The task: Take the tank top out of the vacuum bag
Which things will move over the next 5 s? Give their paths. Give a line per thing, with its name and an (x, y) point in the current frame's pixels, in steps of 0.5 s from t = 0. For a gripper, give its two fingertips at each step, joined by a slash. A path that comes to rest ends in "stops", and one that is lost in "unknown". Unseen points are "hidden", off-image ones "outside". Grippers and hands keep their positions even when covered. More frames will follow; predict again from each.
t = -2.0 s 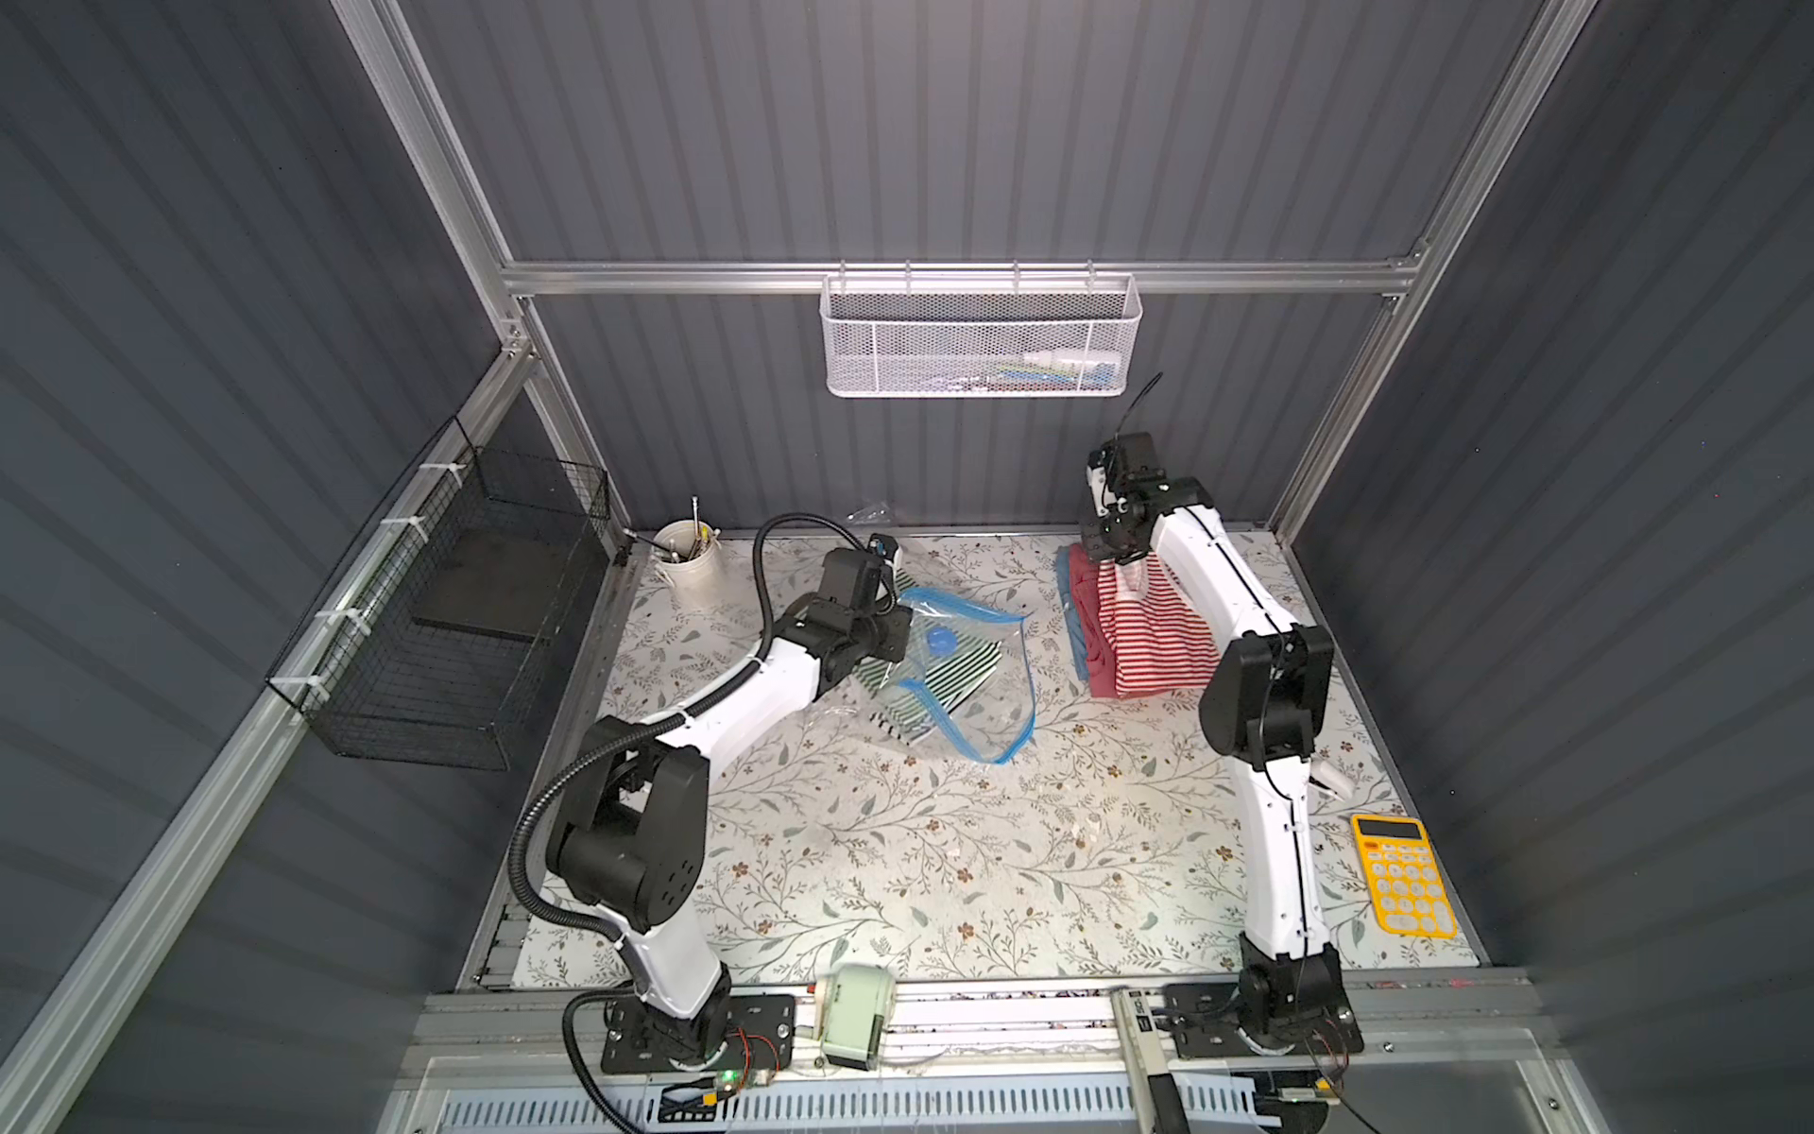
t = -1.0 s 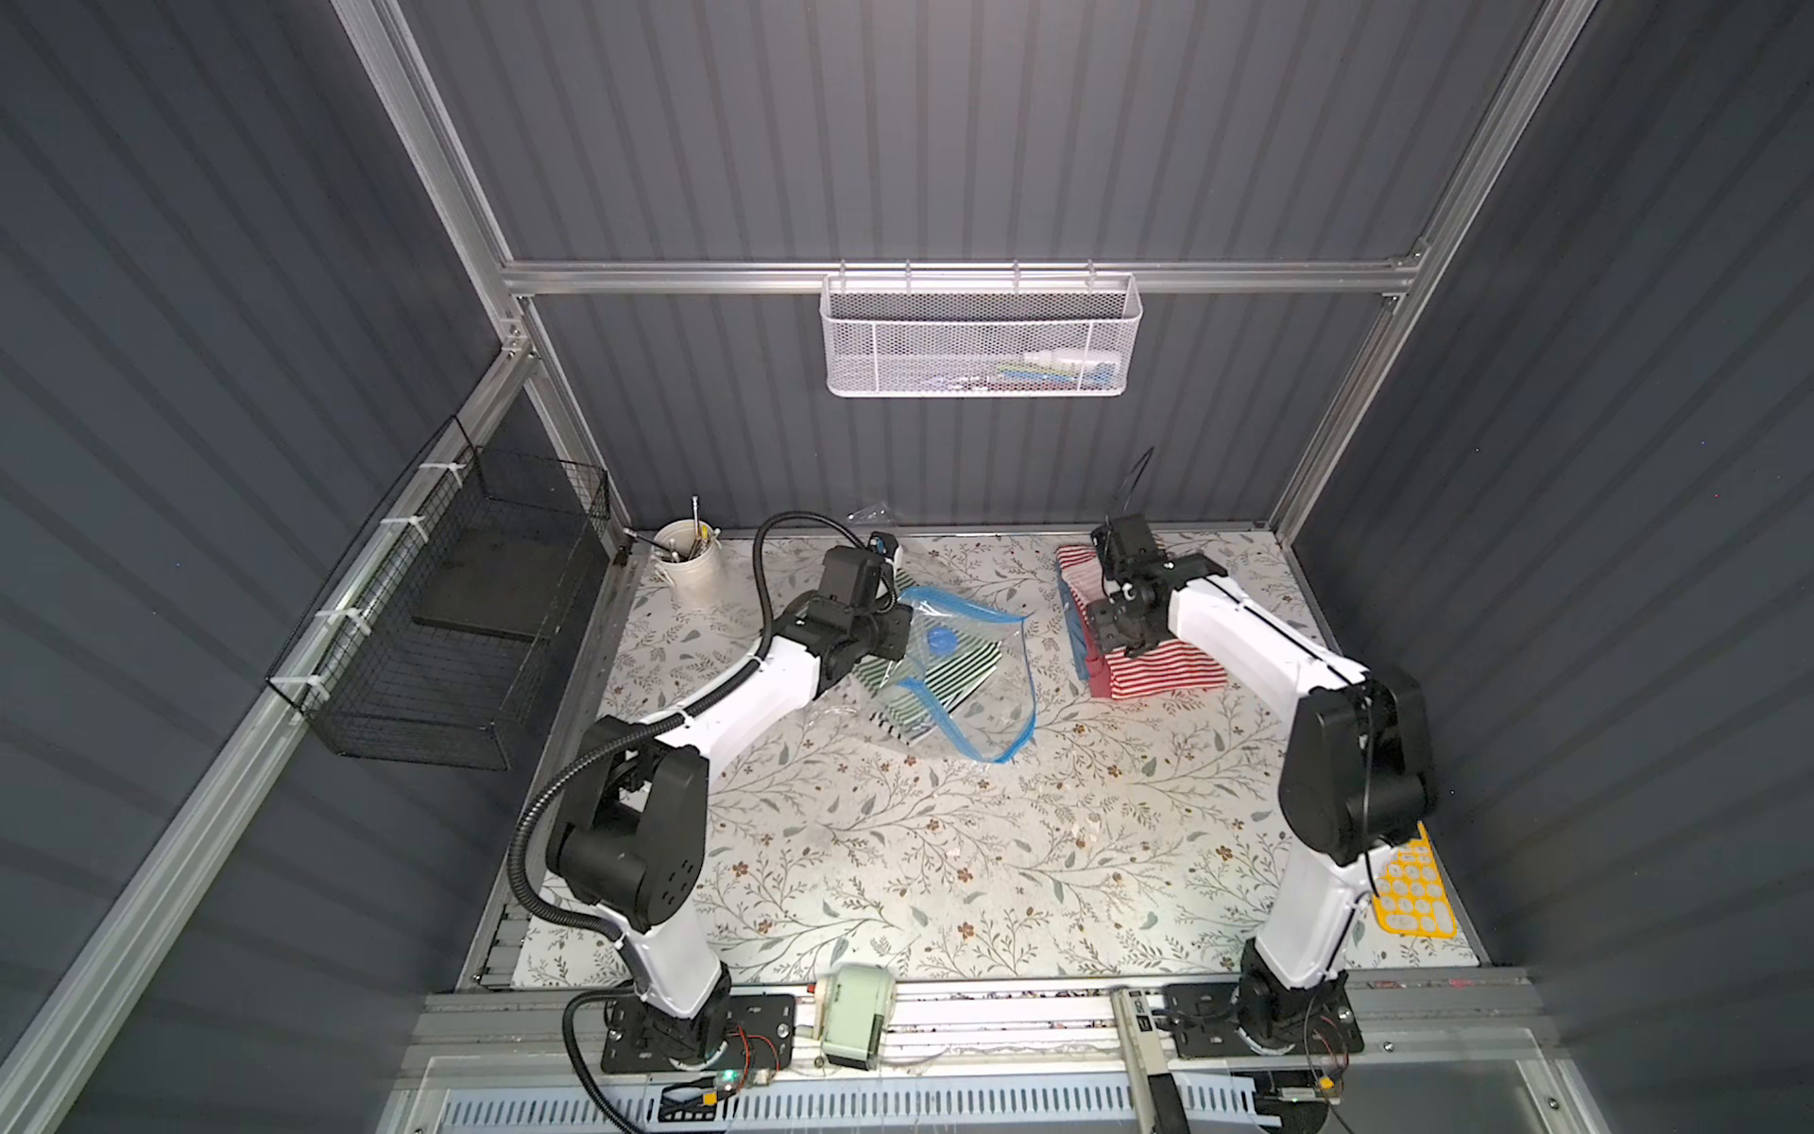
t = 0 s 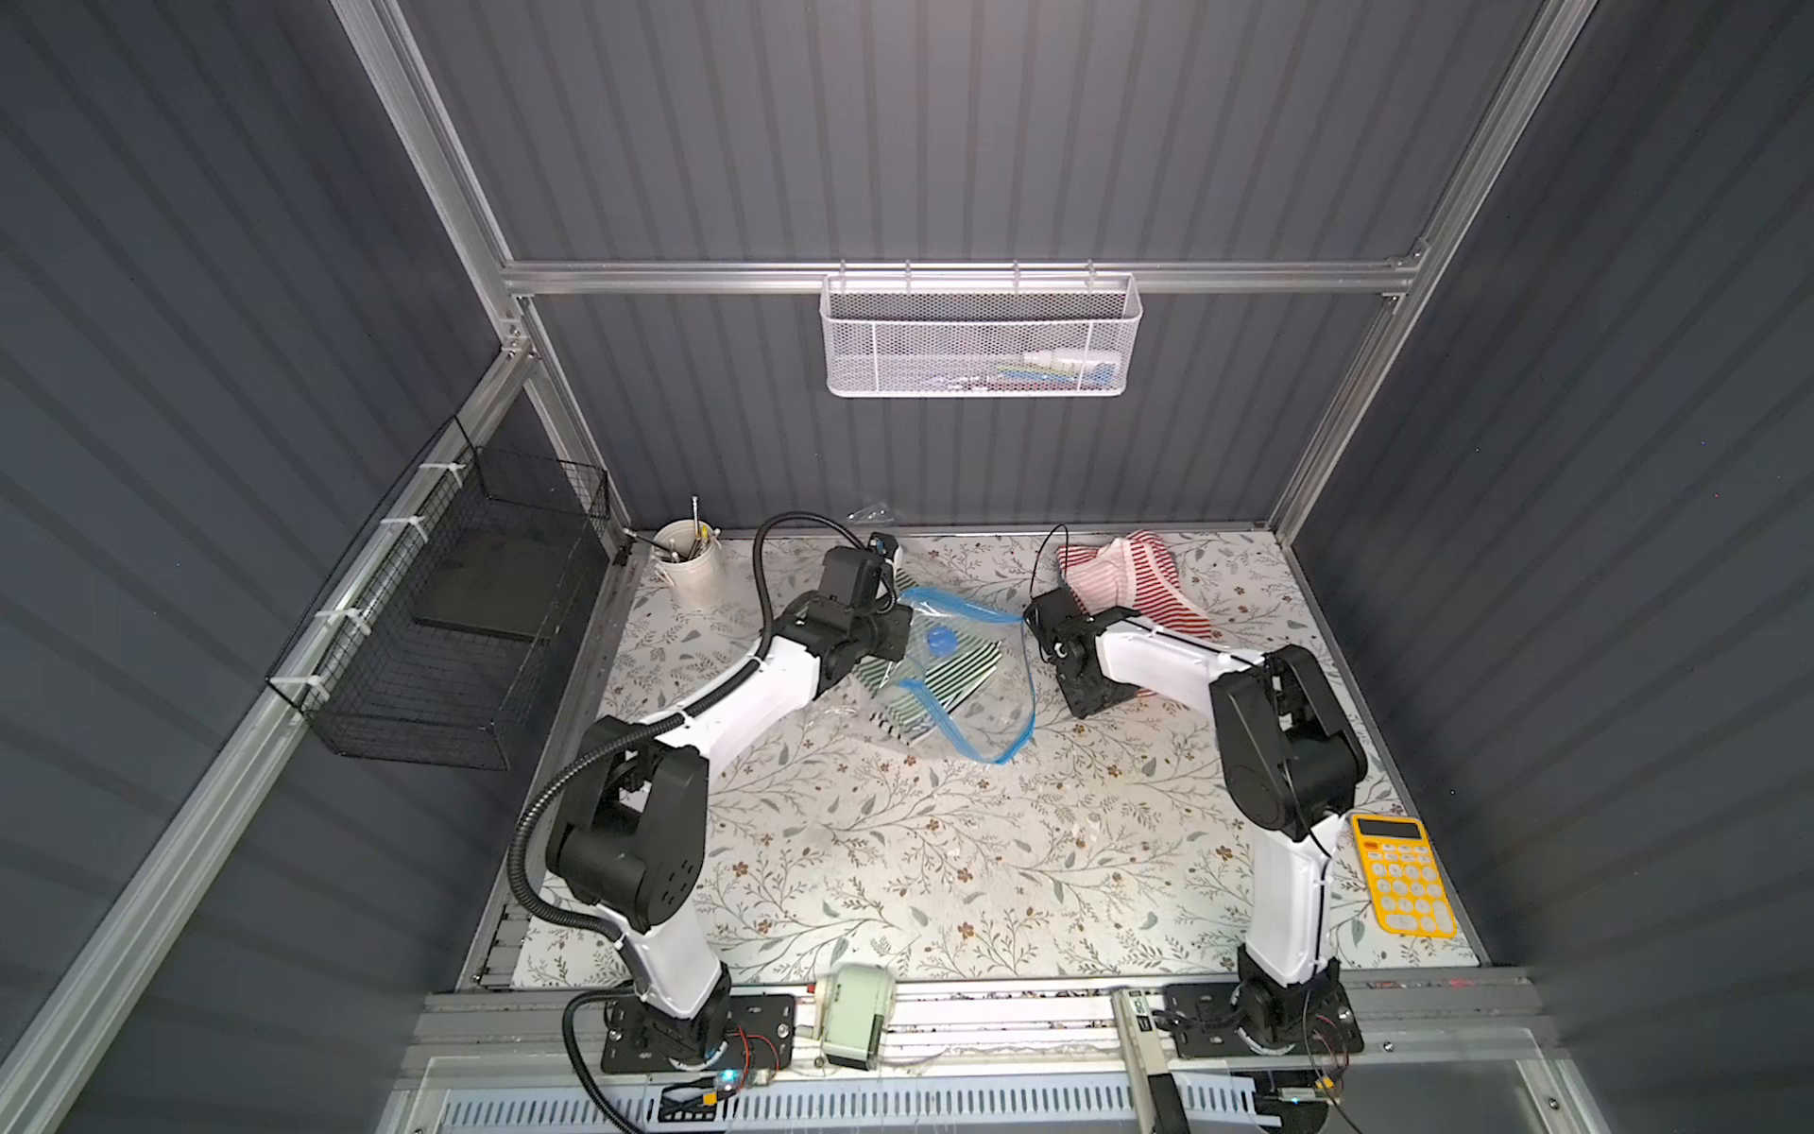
robot's right gripper: (1105, 695)/(1121, 688) (1107, 696)/(1126, 688) (1111, 695)/(1126, 689) (1114, 700)/(1124, 696) (1122, 698)/(1123, 697) (1123, 656)/(1124, 656) (1115, 694)/(1131, 689) (1113, 707)/(1131, 701) (1123, 692)/(1124, 691) (1123, 696)/(1124, 696) (1106, 680)/(1123, 676)

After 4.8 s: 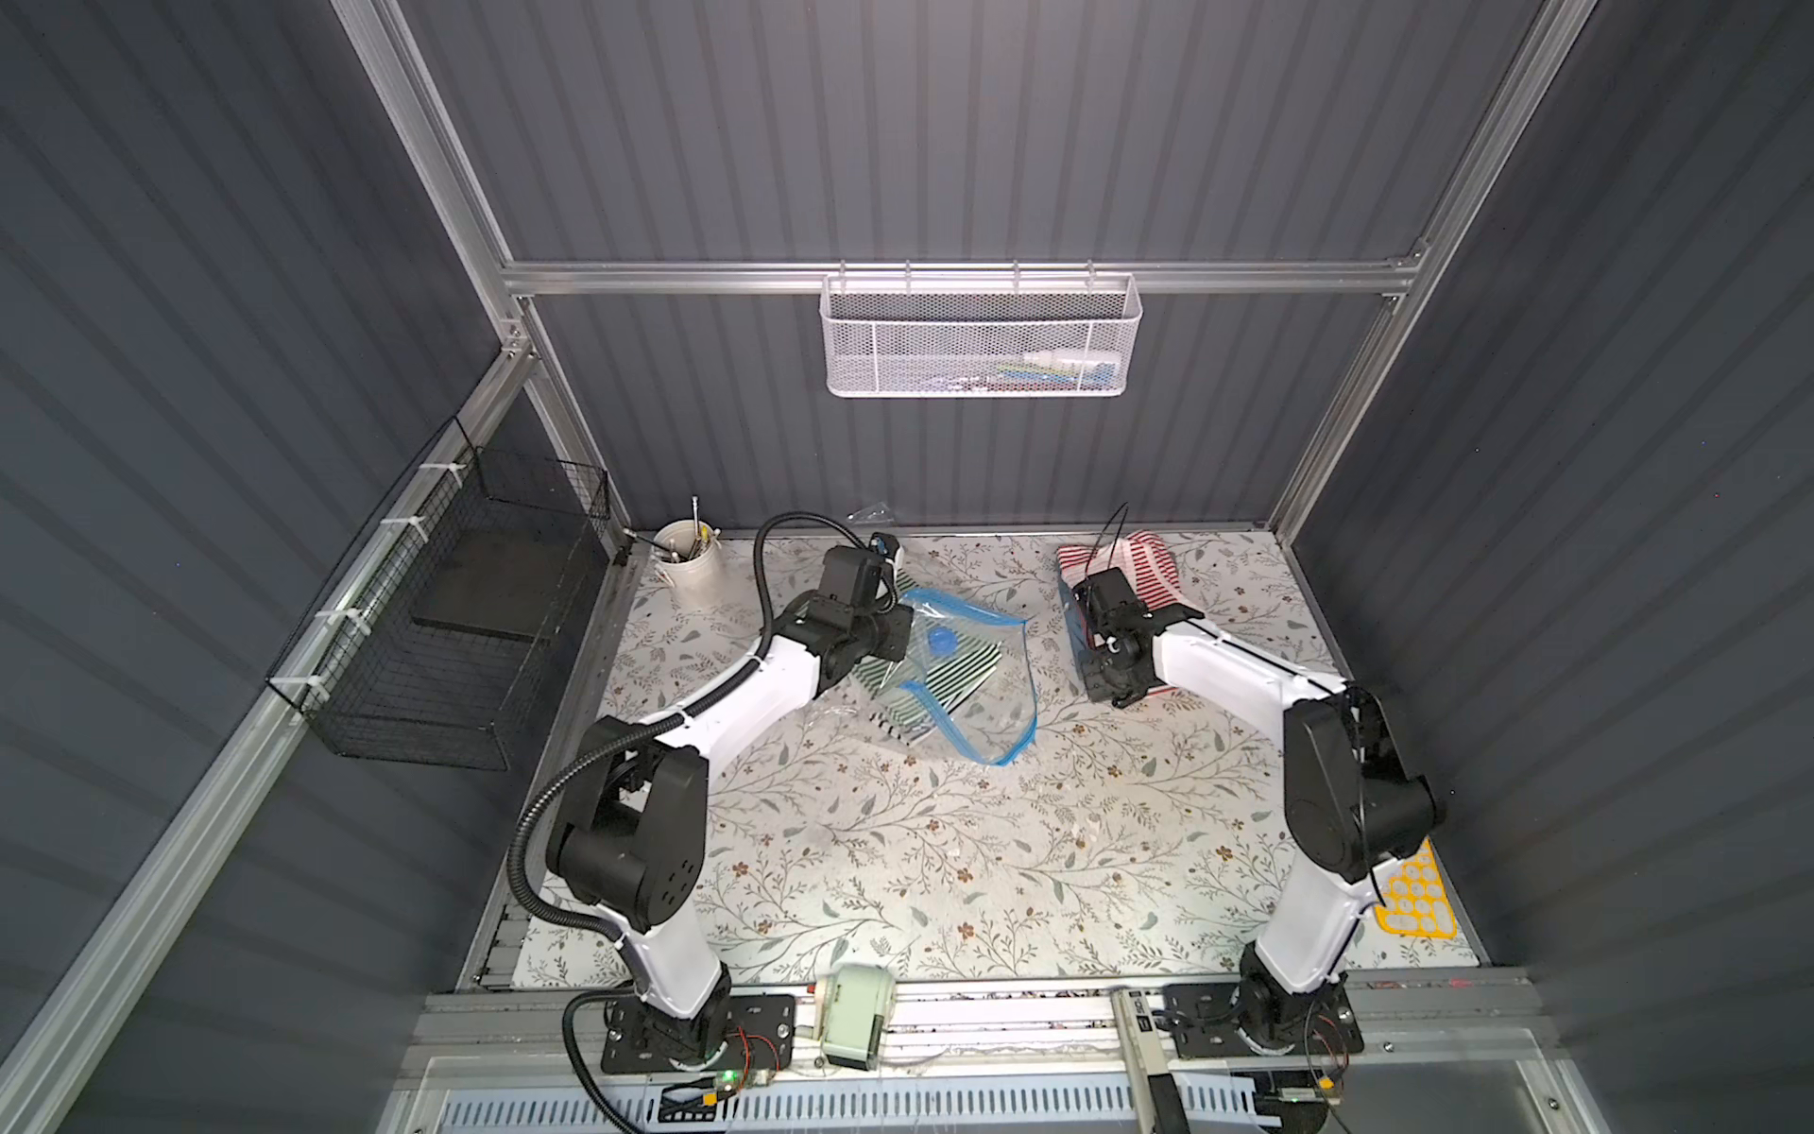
robot's left gripper: (894, 618)/(894, 618) (894, 618)/(894, 618) (894, 618)/(894, 618) (895, 619)/(896, 619) (895, 619)/(895, 619) (896, 618)/(896, 618) (897, 619)/(897, 619) (913, 612)/(913, 612) (944, 611)/(944, 611) stops
robot's right gripper: (1117, 679)/(1117, 679) (1113, 701)/(1132, 697) (1117, 702)/(1127, 699) (1125, 698)/(1126, 698) (1122, 674)/(1123, 673) (1098, 676)/(1100, 676) (1091, 644)/(1128, 644) (1069, 685)/(1106, 690) (974, 697)/(1008, 706) (950, 707)/(981, 723) (924, 705)/(952, 726)

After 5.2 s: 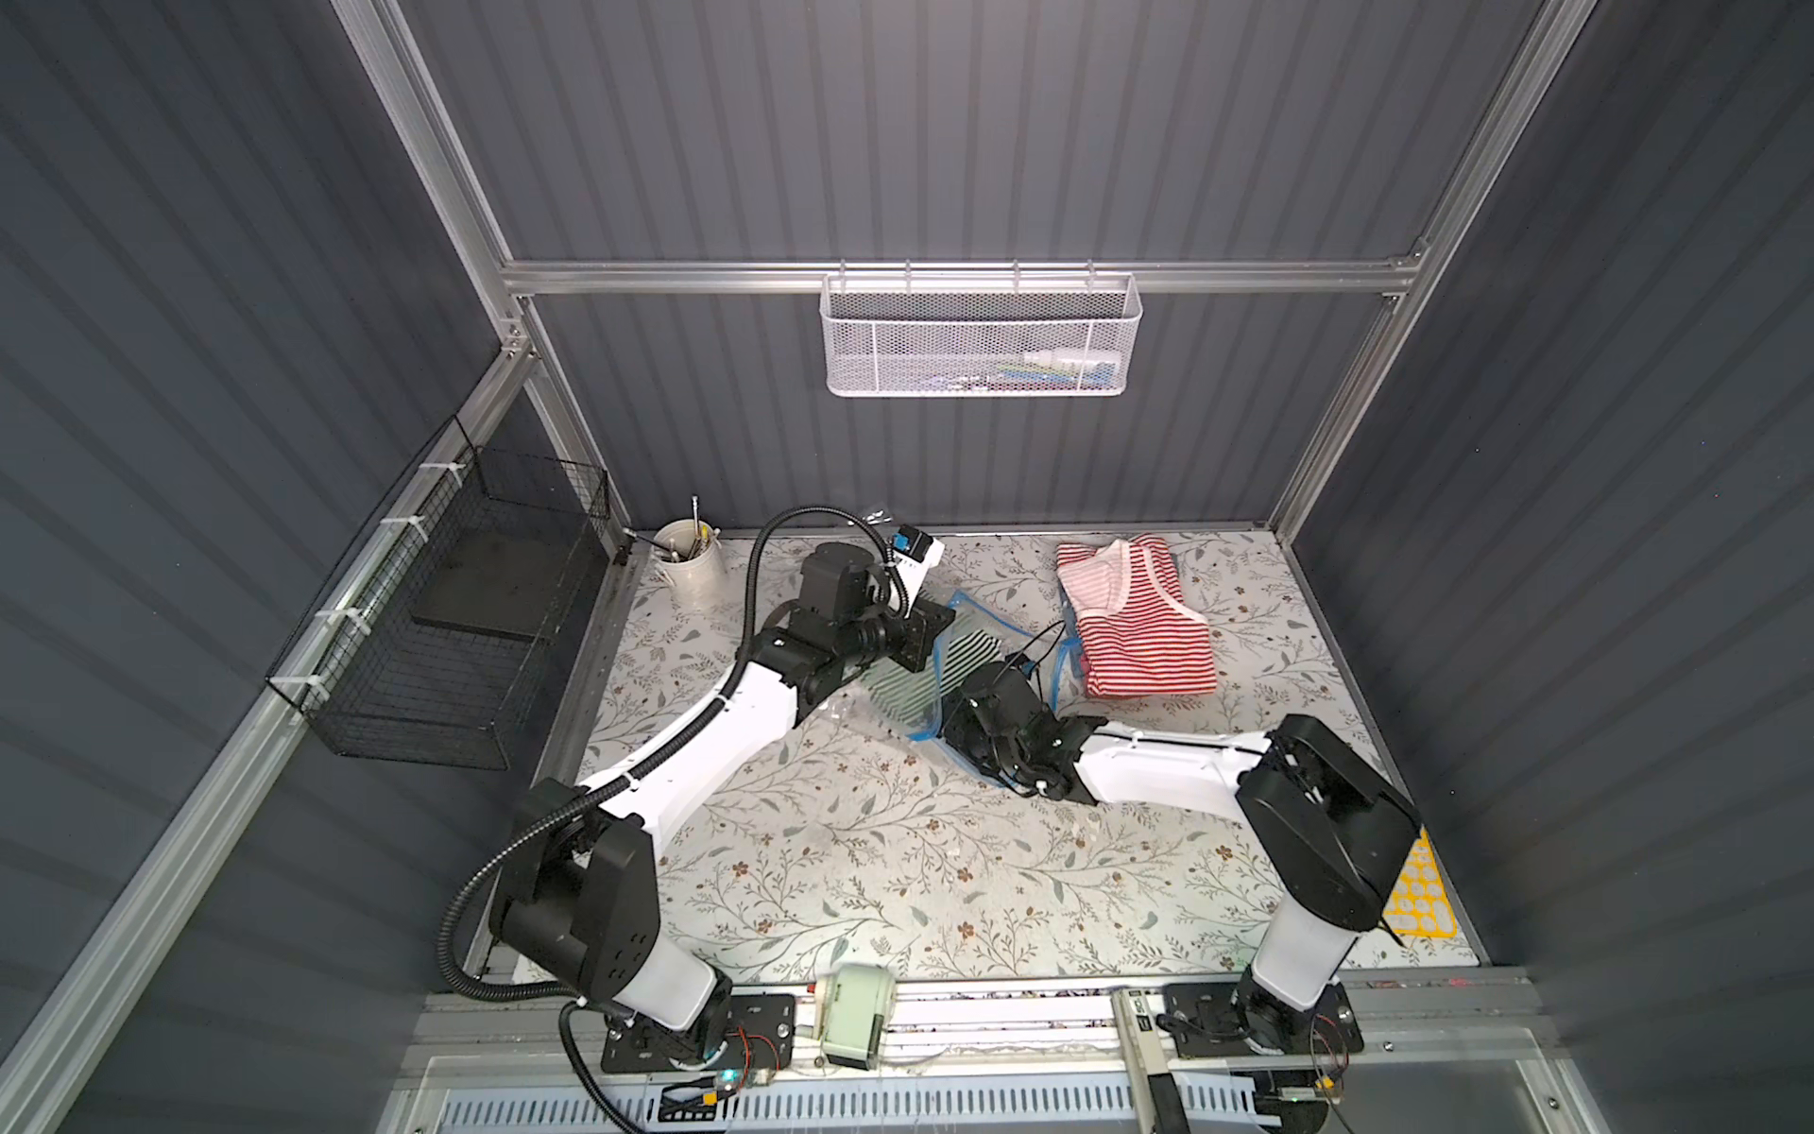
robot's right gripper: (927, 709)/(952, 731) (919, 695)/(934, 711) (912, 696)/(926, 712) (914, 700)/(927, 716) (912, 695)/(924, 710) (917, 705)/(920, 709) (925, 690)/(925, 690) (964, 711)/(964, 711) (951, 712)/(976, 738) (945, 734)/(963, 753) (948, 738)/(951, 740)

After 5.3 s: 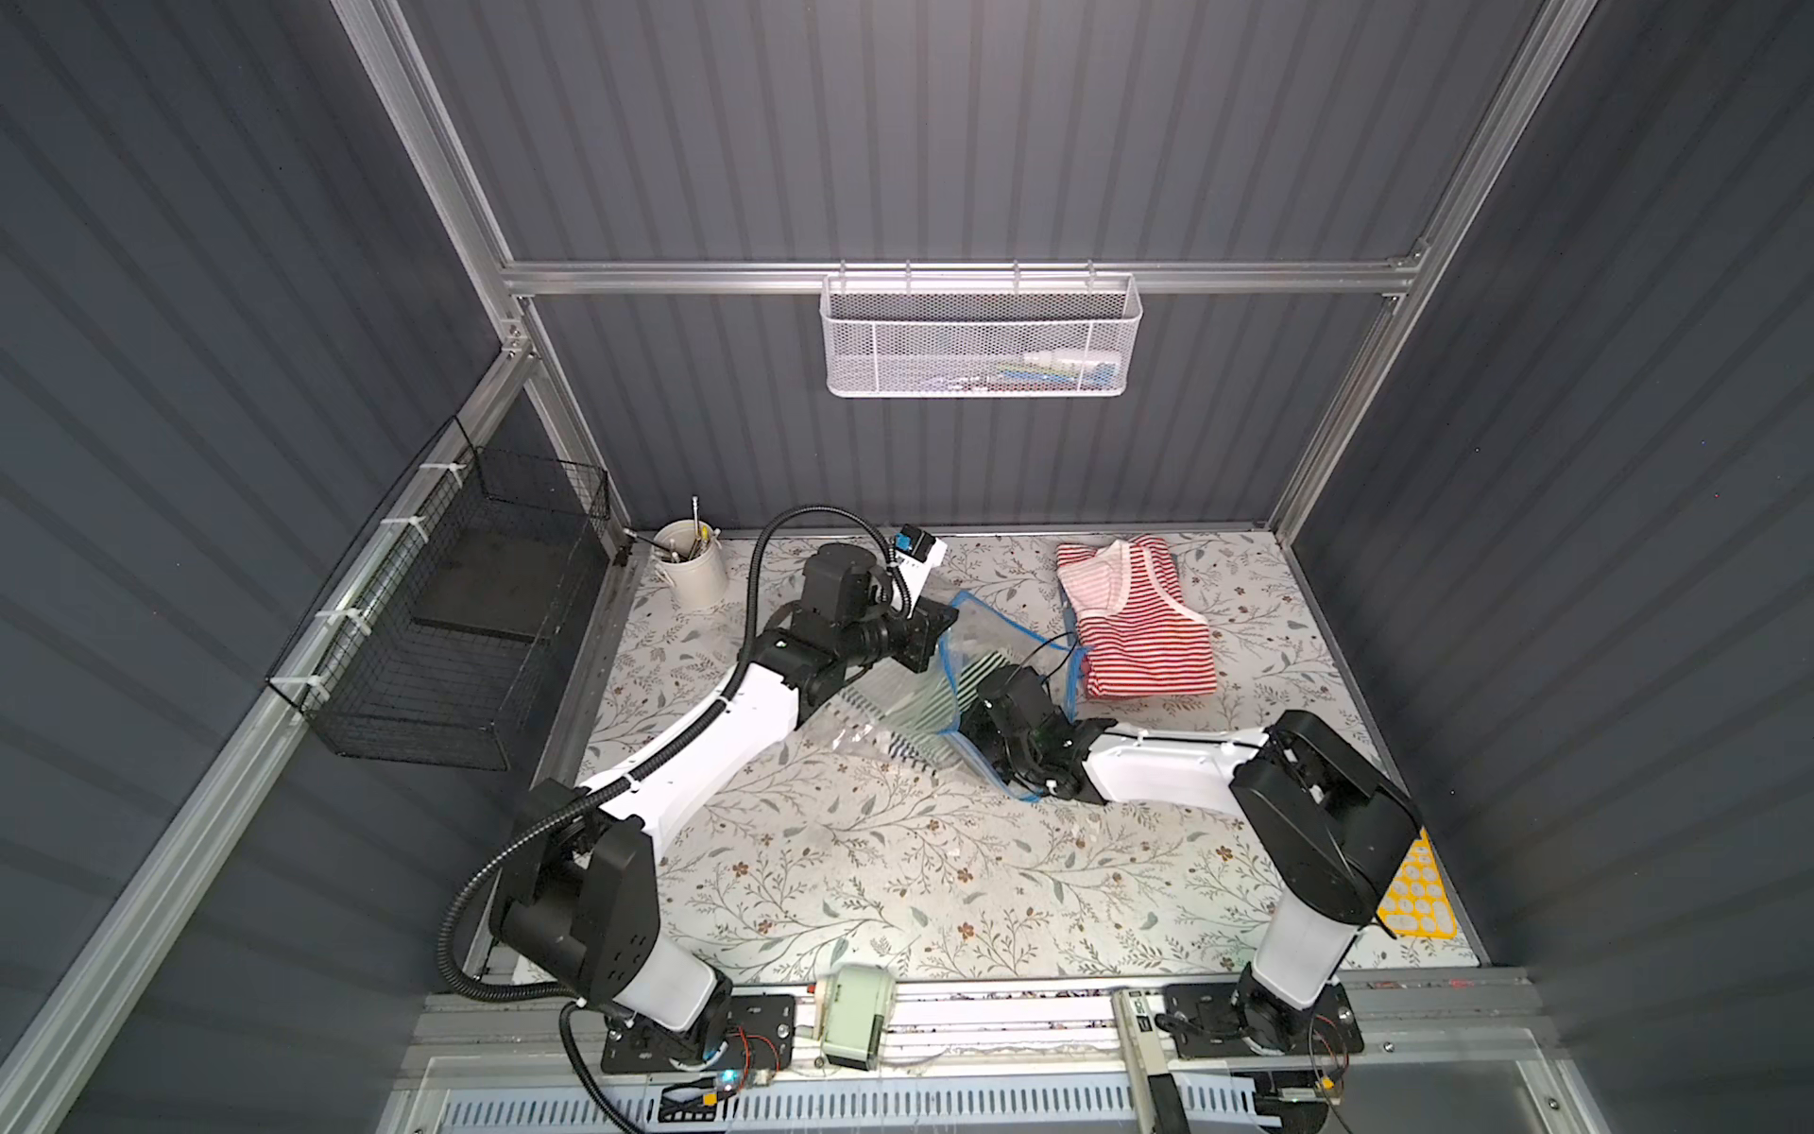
clear vacuum bag with blue zip: (958, 692) (958, 692) (958, 692) (958, 692) (958, 692) (958, 694) (957, 695) (953, 695) (946, 691) (923, 671) (909, 664)
green-and-white striped tank top: (938, 689) (935, 689) (941, 694) (967, 704) (993, 718) (999, 739) (1007, 743) (1028, 717) (1053, 691) (1128, 670) (1132, 612)
robot's left gripper: (955, 614)/(955, 614) (955, 614)/(955, 614) (951, 613)/(952, 613) (946, 610)/(946, 610) (945, 612)/(945, 612) (945, 612)/(945, 612) (944, 613)/(944, 613) (941, 611)/(941, 611) (929, 601)/(929, 601) (884, 583)/(884, 584) (862, 577)/(862, 577)
robot's right gripper: (943, 732)/(952, 741) (946, 723)/(946, 724) (945, 702)/(945, 702) (972, 668)/(973, 669) (1028, 731)/(1028, 731) (1035, 758)/(1057, 779) (1031, 761)/(1060, 791) (1024, 750)/(1026, 752) (1087, 650)/(1089, 652) (1171, 602)/(1172, 604) (1169, 545)/(1170, 547)

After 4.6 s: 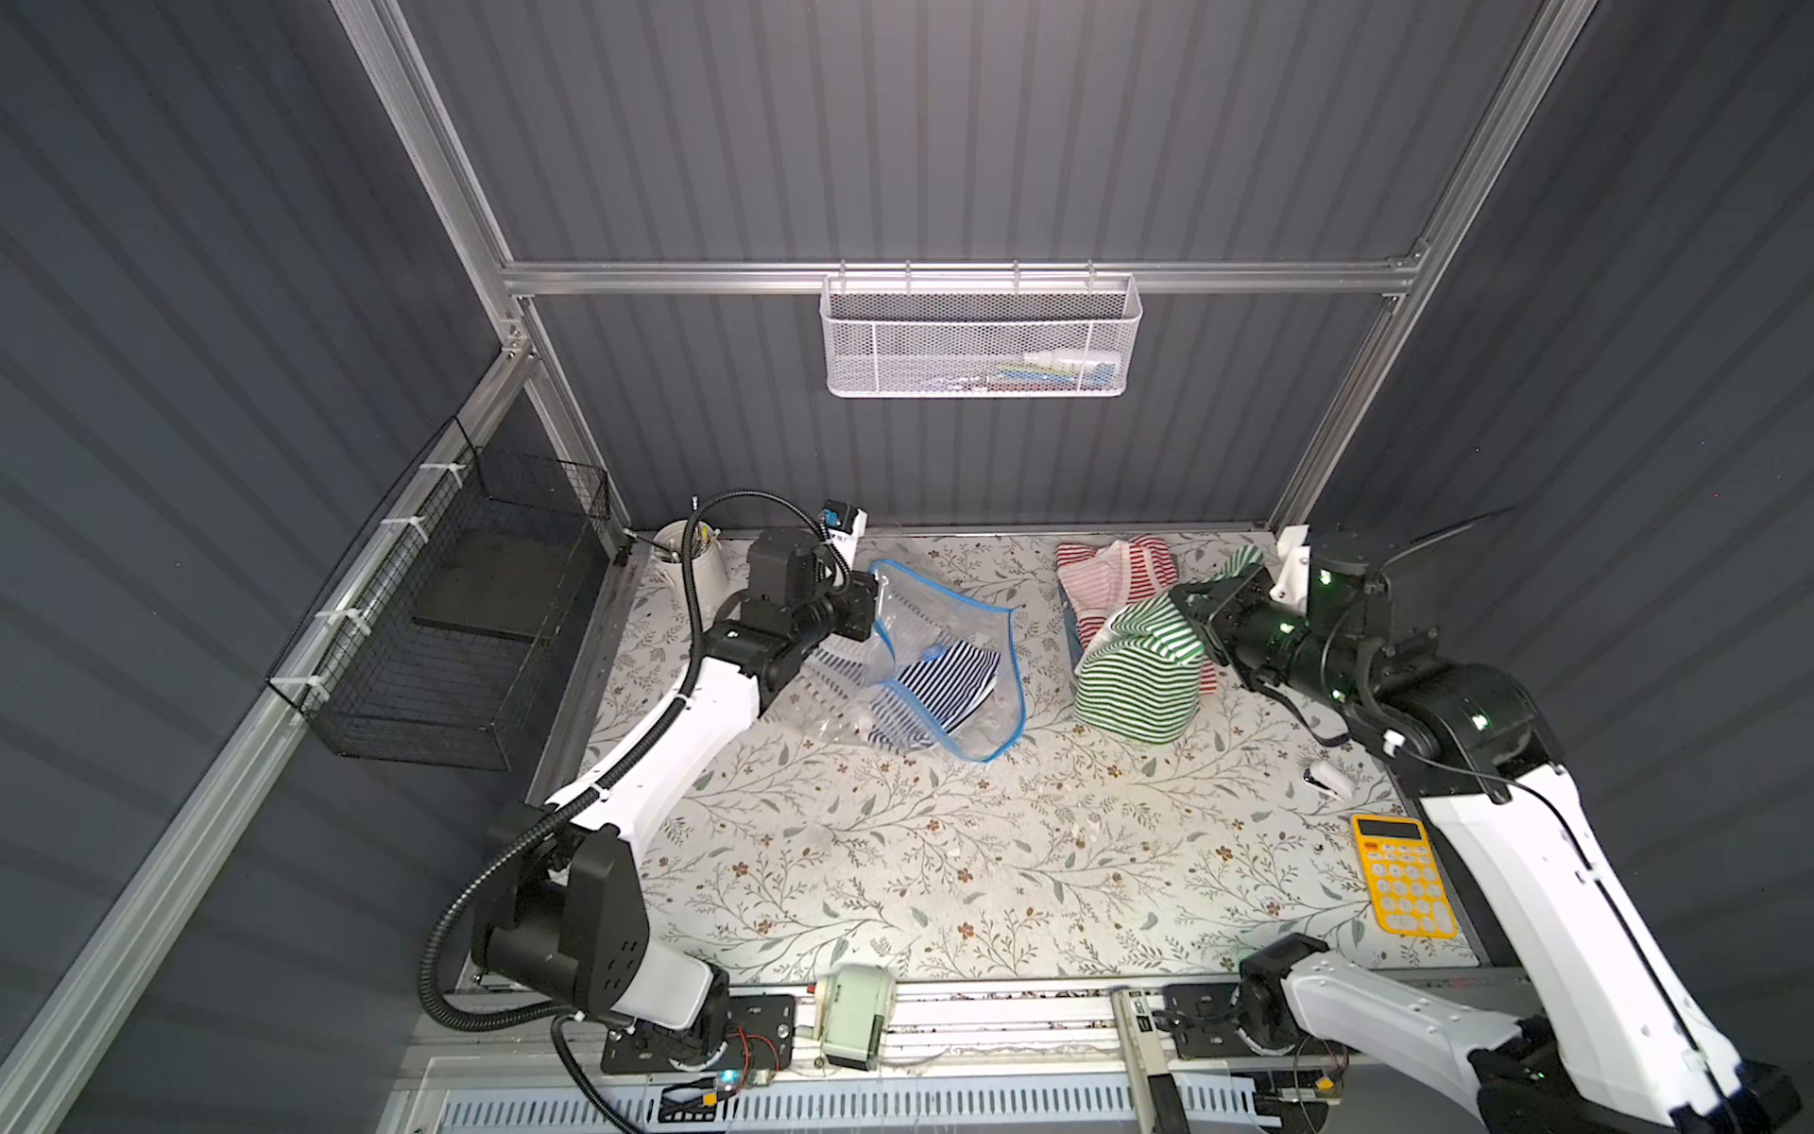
green-and-white striped tank top: (1145, 666) (1128, 598) (1142, 485) (1135, 484) (1127, 483) (1123, 490) (1129, 514) (1135, 553) (1134, 578) (1132, 599) (1129, 620)
robot's right gripper: (1173, 593)/(1174, 595) (1170, 533)/(1171, 535) (1181, 425)/(1182, 426) (1173, 404)/(1175, 405) (1150, 398)/(1152, 399) (1140, 429)/(1141, 430) (1150, 453)/(1152, 454) (1155, 533)/(1156, 533) (1156, 608)/(1157, 609) (1153, 638)/(1154, 640) (1129, 642)/(1132, 657)

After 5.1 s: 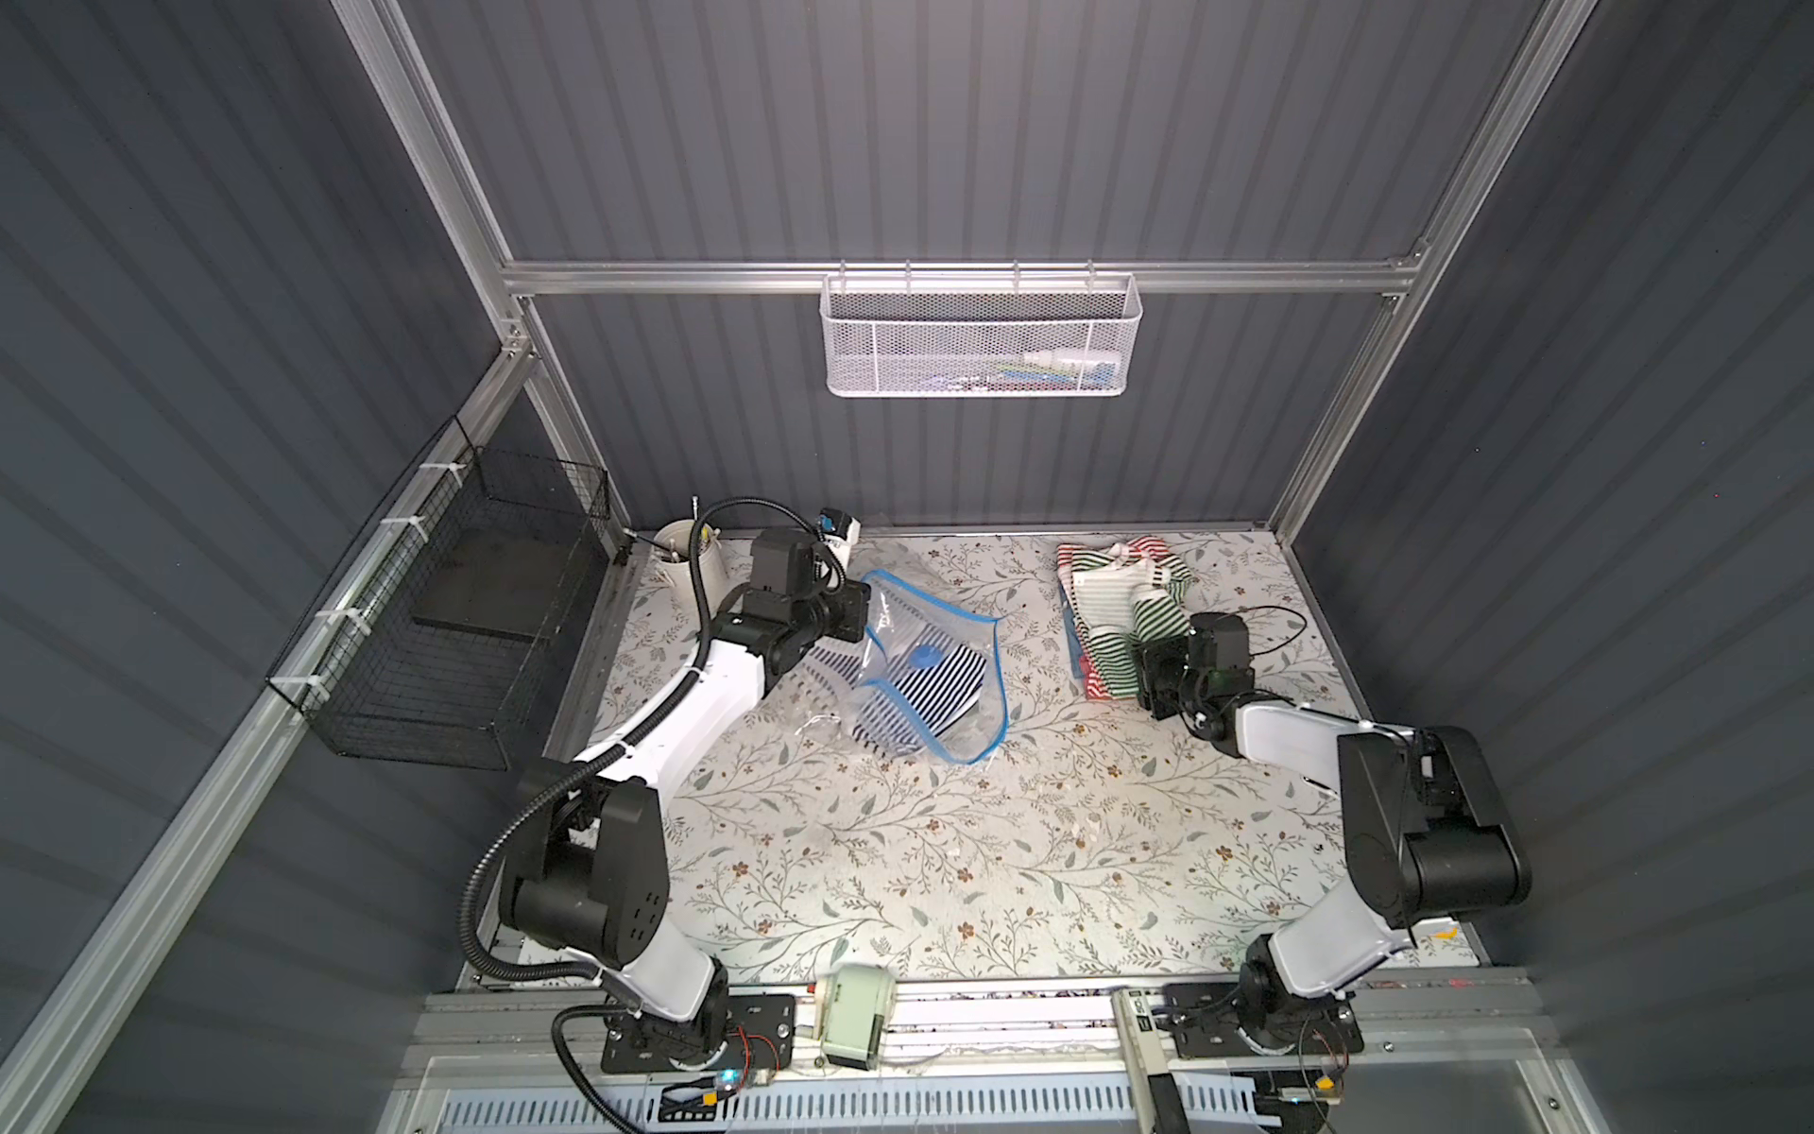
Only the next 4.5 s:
robot's right gripper: (1127, 647)/(1131, 671) (1186, 648)/(1207, 698) (1198, 604)/(1225, 634) (1194, 671)/(1222, 699) (1199, 689)/(1200, 690) (1222, 655)/(1223, 656) (1175, 643)/(1204, 664) (1106, 608)/(1139, 623) (1107, 541)/(1145, 548) (1072, 556)/(1106, 560)

